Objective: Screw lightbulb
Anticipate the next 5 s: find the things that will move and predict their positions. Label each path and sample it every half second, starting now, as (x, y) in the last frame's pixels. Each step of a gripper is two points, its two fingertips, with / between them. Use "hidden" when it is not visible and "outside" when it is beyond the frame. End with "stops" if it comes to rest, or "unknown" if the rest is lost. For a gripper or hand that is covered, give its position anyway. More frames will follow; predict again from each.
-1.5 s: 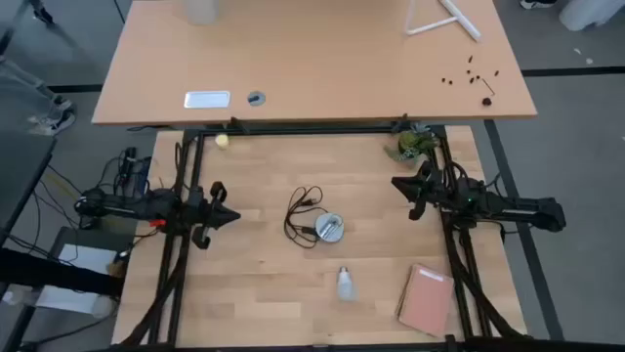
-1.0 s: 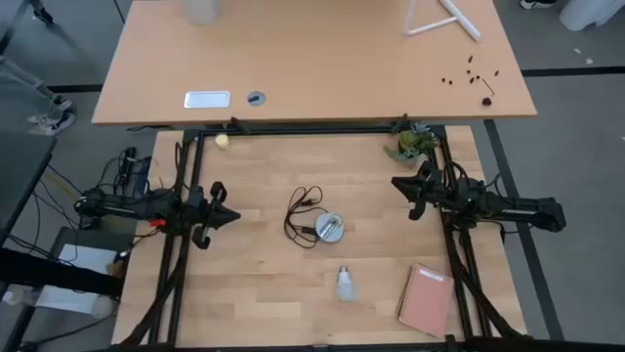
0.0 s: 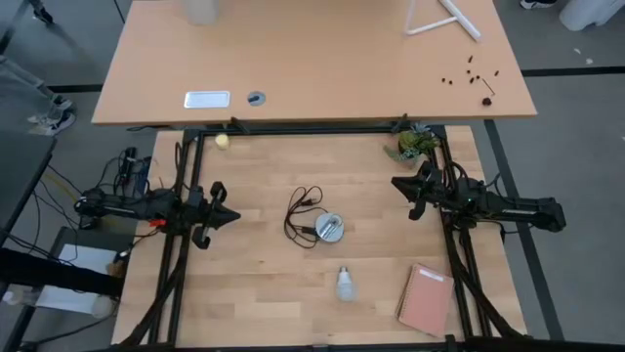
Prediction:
white light bulb: (345, 285) (345, 285) (345, 285) (345, 285) (345, 285) (345, 285) (345, 285) (345, 285) (345, 285) (342, 283) (331, 278)
robot's left gripper: (240, 217)/(240, 217) (240, 217)/(240, 217) (240, 217)/(240, 217) (240, 216)/(240, 216) (234, 207)/(234, 207) (235, 197)/(235, 197) (246, 194)/(247, 201) (254, 213)/(252, 220) (252, 214)/(251, 222) stops
robot's right gripper: (391, 181)/(392, 178) (391, 181)/(392, 178) (391, 181)/(392, 178) (391, 181)/(392, 178) (397, 174)/(397, 171) (390, 210)/(389, 207) (373, 231)/(372, 228) (353, 259)/(354, 255) (344, 299)/(348, 286) (342, 300)/(348, 285) (330, 302)/(336, 283)

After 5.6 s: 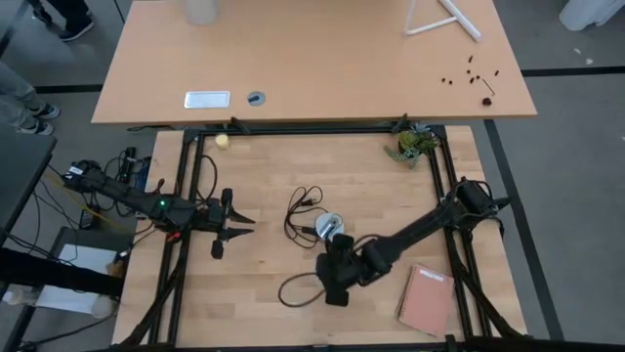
white light bulb: hidden hidden hidden hidden (365, 250) (369, 246) (373, 234) (370, 221) (363, 209) (363, 209) (368, 215)
robot's left gripper: (255, 224)/(254, 231) (254, 225)/(253, 231) (254, 225)/(253, 232) (254, 222)/(254, 229) (254, 221)/(254, 228) (254, 222)/(254, 229) (254, 215)/(254, 222) (273, 208)/(274, 215) (291, 205)/(292, 211) (291, 201)/(293, 208) (291, 198)/(293, 205)
robot's right gripper: (324, 281)/(326, 262) (325, 307)/(323, 286) (323, 314)/(322, 296) (332, 315)/(330, 298) (358, 292)/(360, 277) (366, 281)/(371, 266) (378, 258)/(386, 245) (385, 234)/(394, 220) (376, 223)/(382, 207) (375, 222)/(374, 204) (369, 219)/(368, 202)

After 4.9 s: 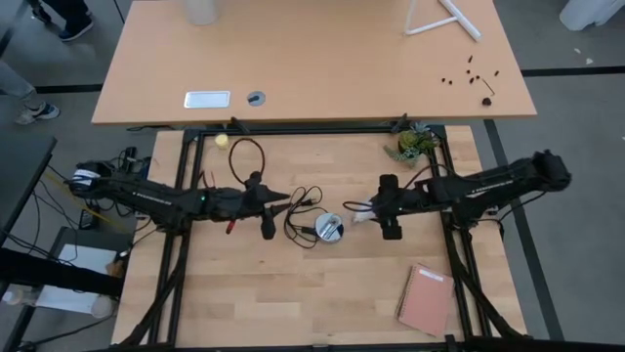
white light bulb: (366, 213) (373, 224) (373, 230) (373, 229) (373, 228) (373, 229) (373, 229) (365, 232) (367, 218) (367, 216) (361, 217)
robot's left gripper: (291, 196)/(293, 203) (290, 204)/(293, 214) (289, 204)/(292, 216) (289, 205)/(291, 217) (289, 208)/(292, 220) (290, 209)/(292, 221) (290, 209)/(292, 221) (310, 227)/(312, 239) (320, 218)/(324, 230) (329, 215)/(334, 232) (332, 213)/(336, 225)
robot's right gripper: (370, 219)/(369, 202) (375, 232)/(374, 213) (370, 239)/(370, 219) (367, 237)/(368, 218) (370, 235)/(372, 216) (365, 236)/(368, 218) (364, 235)/(366, 219) (357, 237)/(358, 221) (360, 228)/(359, 210) (359, 225)/(356, 207) (355, 227)/(352, 209)

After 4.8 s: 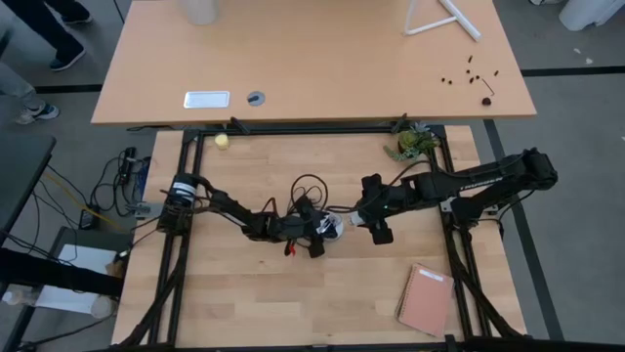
white light bulb: (364, 216) (355, 218) (355, 220) (355, 222) (355, 223) hidden hidden hidden hidden hidden (353, 226)
round lamp socket with black cord: (329, 227) (332, 226) (334, 229) (337, 233) stops
robot's left gripper: (331, 214)/(336, 229) (336, 216)/(339, 226) (345, 220)/(346, 231) (345, 222)/(346, 233) (344, 225)/(345, 236) (343, 224)/(345, 235) (343, 221)/(345, 232) (343, 223)/(344, 234) (344, 222)/(346, 233) (345, 224)/(347, 235) (345, 227)/(347, 238)
robot's right gripper: (358, 226)/(355, 209) (352, 227)/(349, 209) (358, 225)/(355, 206) (358, 232)/(355, 214) (351, 236)/(348, 218) (348, 233)/(348, 215) (344, 228)/(350, 212) (343, 232)/(349, 216) (345, 236)/(350, 214) (351, 239)/(350, 215) (353, 237)/(348, 214)

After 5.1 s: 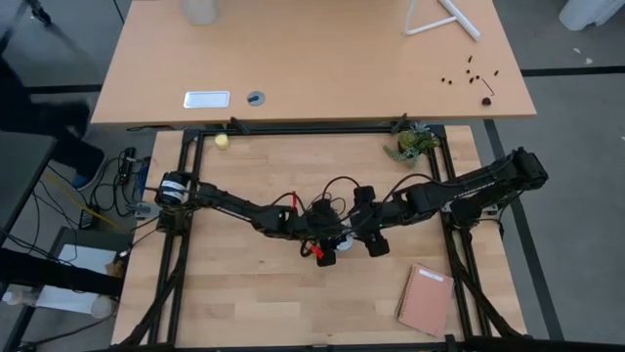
white light bulb: (353, 226) (354, 228) (355, 230) (355, 232) hidden (387, 167) (392, 160) stops
round lamp socket with black cord: (339, 236) (340, 237) (340, 238) (341, 239) (328, 240) (330, 232) (329, 222) (302, 205) (275, 188) (254, 172) (273, 201)
robot's left gripper: (346, 227)/(347, 238) (346, 228)/(347, 239) (346, 232)/(347, 243) (346, 233)/(346, 244) (335, 233)/(336, 244) (335, 220)/(337, 231) (335, 221)/(337, 232) (307, 218)/(310, 228) (283, 194)/(286, 205) (250, 160)/(256, 170) (280, 197)/(285, 207)
robot's right gripper: (354, 239)/(348, 215) (358, 242)/(347, 220) (360, 242)/(346, 223) (358, 242)/(345, 227) (369, 235)/(365, 222) (380, 190)/(387, 180) (379, 188)/(387, 177) (379, 190)/(386, 178) (373, 196)/(379, 183) stops

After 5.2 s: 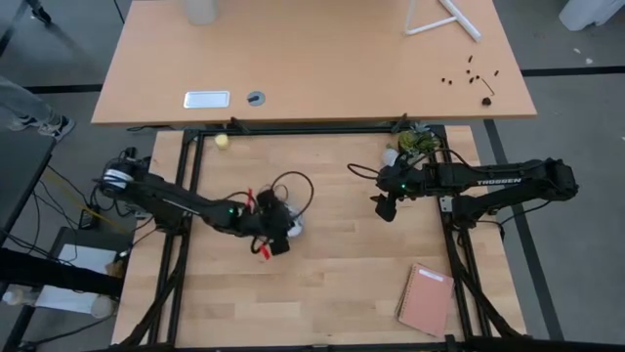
white light bulb: (392, 160) (392, 160) hidden hidden (399, 162) (397, 163) (393, 174) (382, 196) (371, 205) (357, 210) (351, 211)
round lamp socket with black cord: (287, 222) (302, 228) stops
small potted succulent: (414, 143) (414, 143) (415, 142) (416, 141) (415, 140) (413, 140) (412, 142) (415, 158) (420, 162) stops
robot's left gripper: (292, 213)/(295, 224) (303, 220)/(307, 229) (306, 220)/(311, 231) (306, 218)/(311, 232) (307, 215)/(312, 229) (307, 218)/(312, 232) (306, 218)/(311, 232) (306, 218)/(311, 232) (307, 218)/(312, 232) (311, 217)/(316, 231) (312, 217)/(317, 231)
robot's right gripper: (371, 199)/(376, 186) (374, 198)/(379, 185) (382, 178)/(392, 165) (386, 172)/(400, 159) (387, 170)/(401, 158) (380, 168)/(391, 156) (376, 182)/(386, 171) (363, 206)/(370, 192) (351, 216)/(356, 200) (344, 224)/(347, 206) (340, 220)/(342, 200)

